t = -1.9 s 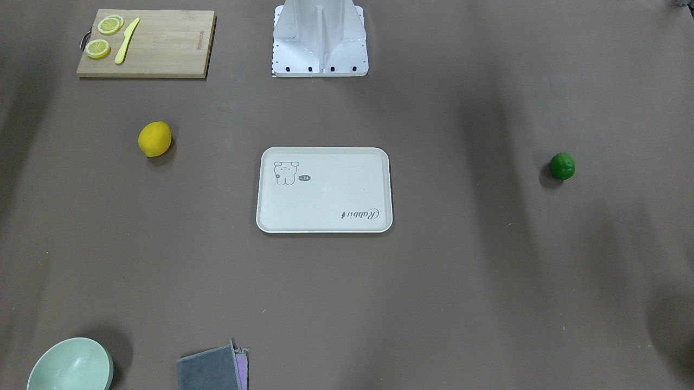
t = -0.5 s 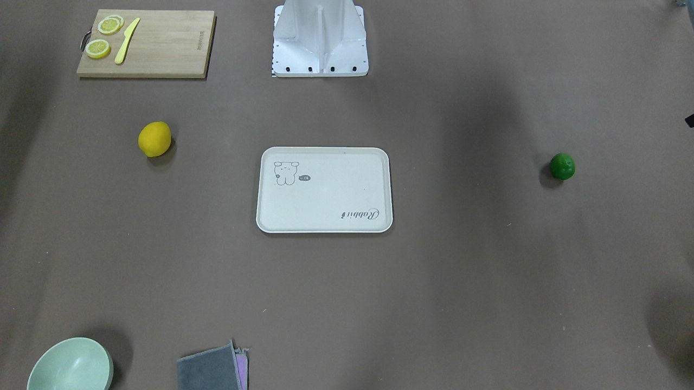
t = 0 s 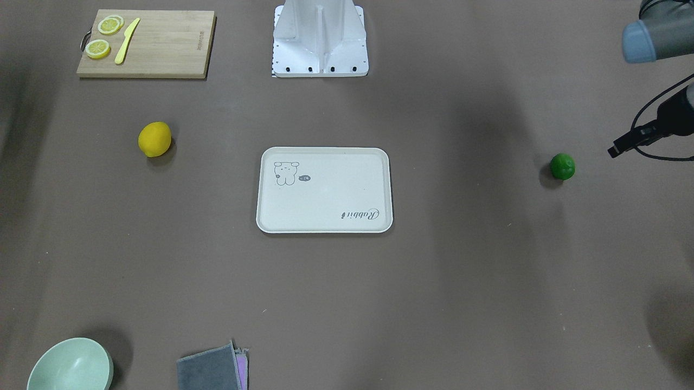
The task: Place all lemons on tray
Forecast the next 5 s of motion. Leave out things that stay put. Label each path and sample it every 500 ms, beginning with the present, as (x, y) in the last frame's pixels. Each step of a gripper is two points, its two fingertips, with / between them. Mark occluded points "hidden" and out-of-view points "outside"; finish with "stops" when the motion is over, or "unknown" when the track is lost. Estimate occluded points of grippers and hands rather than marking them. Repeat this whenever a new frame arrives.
yellow lemon: (155, 139) (155, 139) (155, 139) (155, 139) (155, 139) (155, 139) (155, 139) (153, 139) (153, 140) (166, 150) (209, 171)
green lime: (562, 167) (562, 167) (562, 167) (562, 167) (562, 167) (562, 167) (568, 163) (590, 148) (612, 134) (618, 131) (537, 150)
robot's left gripper: (642, 143)/(611, 154) (595, 164)/(564, 174) (592, 162)/(561, 170) (592, 158)/(562, 167) (586, 159)/(557, 168) (577, 163)/(551, 171) (567, 165)/(551, 170) (571, 153)/(555, 158) (618, 135)/(599, 139) (628, 132)/(606, 137) (546, 148)/(522, 156)
robot's right gripper: outside outside (91, 155)/(62, 145) (137, 144)/(109, 131) (166, 137)/(136, 125) (175, 134)/(144, 123) (174, 135)/(144, 124) (173, 138)/(142, 128) (168, 140)/(147, 134) (182, 149)/(160, 143) (223, 164)/(198, 161)

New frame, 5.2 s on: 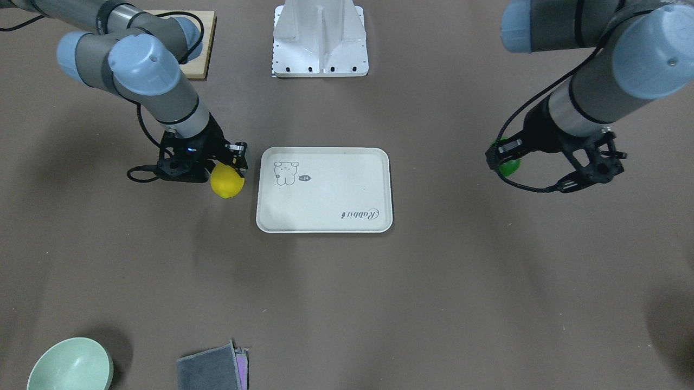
yellow lemon: (227, 179) (261, 186) (275, 188) (278, 188) stops
green lime: (503, 158) (445, 190) (408, 203) (383, 205) (366, 204) stops
robot's left gripper: (514, 155)/(490, 164) (453, 186)/(432, 197) (414, 207)/(393, 219) (392, 206)/(372, 218) (369, 196)/(350, 207) (372, 197)/(353, 208) (389, 193)/(356, 212) (501, 174)/(463, 186) (619, 156)/(578, 160) outside/(675, 128) outside
robot's right gripper: (244, 176)/(219, 174) (281, 189)/(256, 187) (294, 182)/(269, 181) (300, 180)/(264, 179) (255, 186)/(215, 182) (138, 173)/(88, 164) outside outside outside outside outside

